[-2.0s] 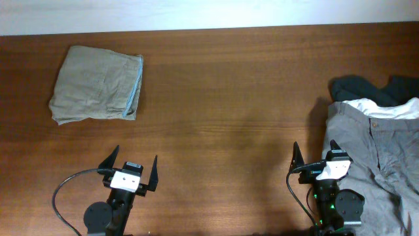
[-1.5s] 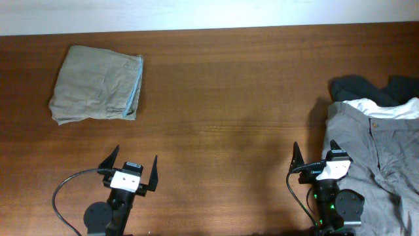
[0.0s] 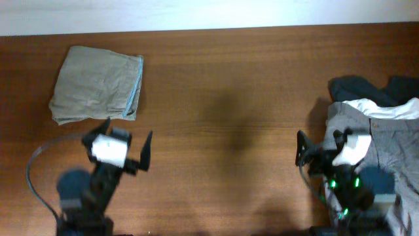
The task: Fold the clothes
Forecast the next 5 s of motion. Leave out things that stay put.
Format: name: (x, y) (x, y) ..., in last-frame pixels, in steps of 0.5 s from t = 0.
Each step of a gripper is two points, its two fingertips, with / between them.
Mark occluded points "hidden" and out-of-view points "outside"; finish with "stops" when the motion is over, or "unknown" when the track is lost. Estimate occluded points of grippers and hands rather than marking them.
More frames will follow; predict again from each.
grey shorts: (376, 172) (374, 171) (368, 152) (349, 138) (311, 137) (274, 135) (252, 134) (236, 123) (215, 108) (211, 105) (215, 104)
robot's left gripper: (110, 122)/(149, 134) (118, 72)/(151, 81) (119, 69)/(152, 78) (94, 56)/(133, 64) (150, 60)/(177, 70) (212, 65)/(226, 73) (207, 75)/(214, 77) (147, 47)/(163, 47) (132, 46)/(157, 49) (121, 58)/(148, 61) (119, 60)/(149, 64)
robot's right gripper: (300, 132)/(333, 131) (319, 96)/(348, 110) (343, 112)/(343, 112) (216, 60)/(218, 60) (271, 50)/(301, 53) (282, 74)/(311, 79) (279, 75)/(308, 81) (279, 77)/(303, 83) (269, 44)/(285, 49) (298, 40)/(299, 40) (265, 47)/(274, 50)

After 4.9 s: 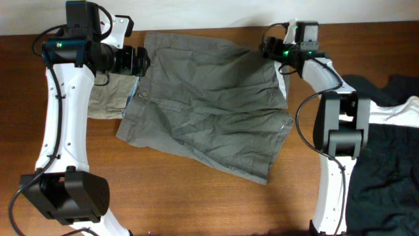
grey shorts: (211, 105) (232, 102) (232, 102) (232, 102) (232, 102) (232, 102) (232, 102) (225, 105) (220, 109) (224, 117) (221, 115)
folded khaki shorts: (97, 85) (97, 85) (94, 83) (91, 82) (78, 89) (74, 92) stops
robot's left gripper: (119, 60)/(149, 63) (119, 61)/(149, 64) (111, 89)/(143, 93) (107, 99)/(107, 99) (78, 109)/(80, 109) (118, 115)/(134, 113) (131, 126)/(147, 125) (125, 125)/(125, 125) (120, 126)/(120, 126) (122, 92)/(137, 92) (171, 40)/(187, 46)
robot's right gripper: (261, 45)/(278, 50) (297, 30)/(309, 36) (306, 39)/(327, 48) (253, 76)/(258, 76) (254, 87)/(261, 88) (278, 104)/(298, 104) (303, 93)/(323, 97) (298, 95)/(317, 100) (308, 110)/(308, 110) (291, 81)/(304, 85) (253, 84)/(271, 82)

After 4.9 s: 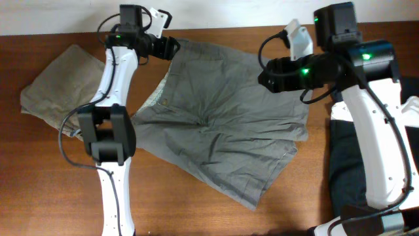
grey shorts: (224, 117) (211, 108) (199, 99) (195, 96) (201, 102) (203, 105) (204, 105) (204, 104) (206, 101) (209, 99) (211, 96)
robot's left gripper: (164, 40)/(181, 46) (167, 41)/(167, 41) (123, 36)/(141, 37) (92, 61)/(113, 60) (106, 103)/(124, 100) (134, 148)/(134, 148) (123, 138)/(131, 135) (135, 134)/(147, 132) stops
robot's right gripper: (259, 80)/(277, 78) (260, 87)/(280, 86) (266, 123)/(286, 127) (249, 165)/(258, 165) (282, 171)/(286, 171) (263, 176)/(274, 178) (279, 106)/(293, 111) (272, 96)/(272, 96) (270, 103)/(281, 108) (274, 82)/(274, 82) (289, 105)/(307, 113)

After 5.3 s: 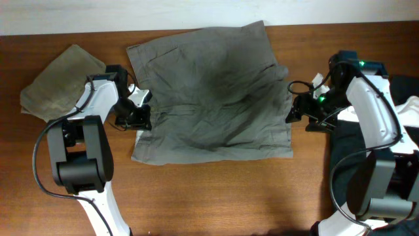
grey shorts: (211, 96) (210, 95) (210, 94) (209, 94) (209, 94) (207, 93) (204, 92) (199, 94) (205, 99) (209, 103) (211, 105)
robot's left gripper: (147, 129)/(151, 129) (145, 111)/(145, 111) (145, 112)/(145, 112) (145, 112)/(145, 112) (144, 114)/(144, 114) (138, 115)/(138, 115) (135, 116)/(135, 116) (126, 113)/(127, 112) (121, 124)/(128, 123) (143, 120)/(152, 119) (145, 114)/(152, 114)
robot's right gripper: (286, 122)/(305, 130) (276, 136)/(288, 141) (277, 123)/(285, 125) (274, 128)/(287, 130) (275, 114)/(276, 114) (276, 127)/(288, 131) (271, 90)/(271, 91) (274, 136)/(288, 141) (282, 158)/(282, 158) (281, 154)/(281, 154) (281, 154)/(281, 154)

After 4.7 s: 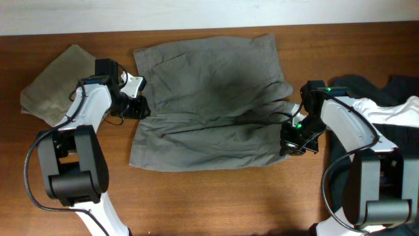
grey shorts: (211, 105) (212, 104) (213, 100) (213, 99) (213, 99) (214, 97) (215, 95) (216, 94) (217, 92) (219, 91) (222, 112)
robot's left gripper: (141, 113)/(150, 114) (150, 117)/(150, 117) (137, 82)/(150, 84) (129, 143)/(148, 141) (143, 136)/(143, 136) (136, 137)/(150, 135) (134, 144)/(149, 142) (132, 149)/(145, 146) (146, 153)/(146, 153) (142, 145)/(142, 145) (102, 125)/(102, 125)
robot's right gripper: (281, 154)/(281, 154) (281, 154)/(282, 154) (281, 153)/(281, 153) (281, 152)/(281, 152) (279, 131)/(279, 131) (288, 141)/(293, 143) (281, 156)/(284, 158) (286, 159)/(286, 160) (288, 162)/(298, 167) (296, 158)/(296, 159) (329, 115)/(329, 115)

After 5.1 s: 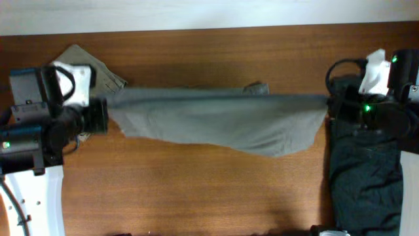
grey shorts: (223, 118) (220, 64) (219, 70) (213, 84) (198, 109) (223, 67) (242, 38) (236, 57) (230, 76) (228, 84) (223, 82)
robot's left gripper: (100, 109)/(100, 109) (105, 49)/(105, 49) (110, 36)/(110, 36) (104, 47)/(104, 47) (63, 88)/(63, 88) outside (145, 72)/(145, 72) (144, 119)/(145, 119) (130, 92)/(149, 96) (151, 94)/(161, 94) (146, 95)/(146, 95)
robot's right gripper: (330, 100)/(330, 100) (341, 42)/(342, 42) (349, 54)/(349, 54) (342, 46)/(342, 46) (385, 109)/(386, 109) outside (312, 86)/(312, 86) (319, 38)/(319, 38) (264, 27)/(264, 27) (264, 30)/(264, 30) (264, 27)/(264, 27)

